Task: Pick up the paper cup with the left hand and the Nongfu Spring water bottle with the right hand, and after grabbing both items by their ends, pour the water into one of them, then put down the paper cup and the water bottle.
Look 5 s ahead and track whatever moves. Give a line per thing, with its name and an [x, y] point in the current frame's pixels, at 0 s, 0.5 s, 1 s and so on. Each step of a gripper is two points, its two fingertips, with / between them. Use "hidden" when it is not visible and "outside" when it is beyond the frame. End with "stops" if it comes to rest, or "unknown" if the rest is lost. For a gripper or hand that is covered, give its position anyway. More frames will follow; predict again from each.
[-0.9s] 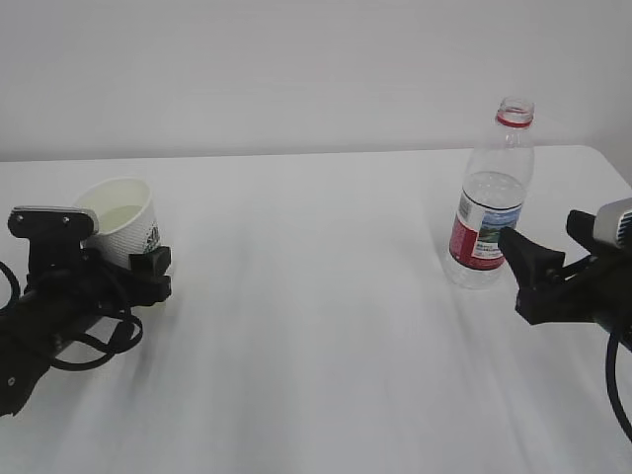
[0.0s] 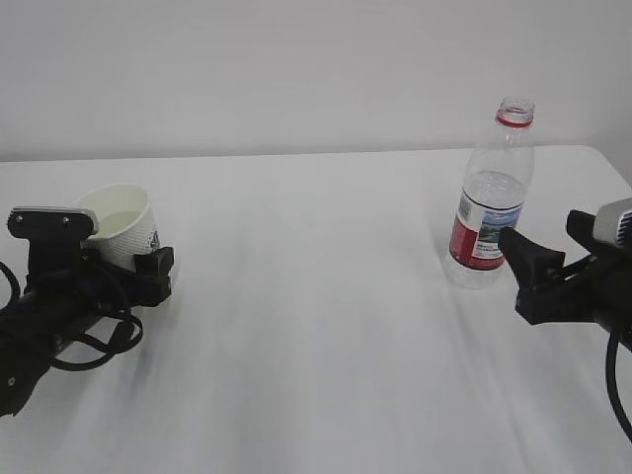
robot's left gripper: [119, 253]/[168, 255] [118, 252]/[173, 255] [120, 261]/[176, 266] [115, 279]/[171, 284] [105, 301]/[162, 306] [92, 295]/[149, 304] [69, 227]/[127, 234] [37, 186]/[96, 189] outside/[50, 174] outside outside
robot's right gripper: [506, 240]/[565, 223] [506, 240]/[565, 223] [506, 240]/[565, 223] [506, 240]/[565, 223] [506, 240]/[565, 223] [498, 240]/[556, 222] [538, 186]/[604, 167] [581, 145]/outside outside outside outside

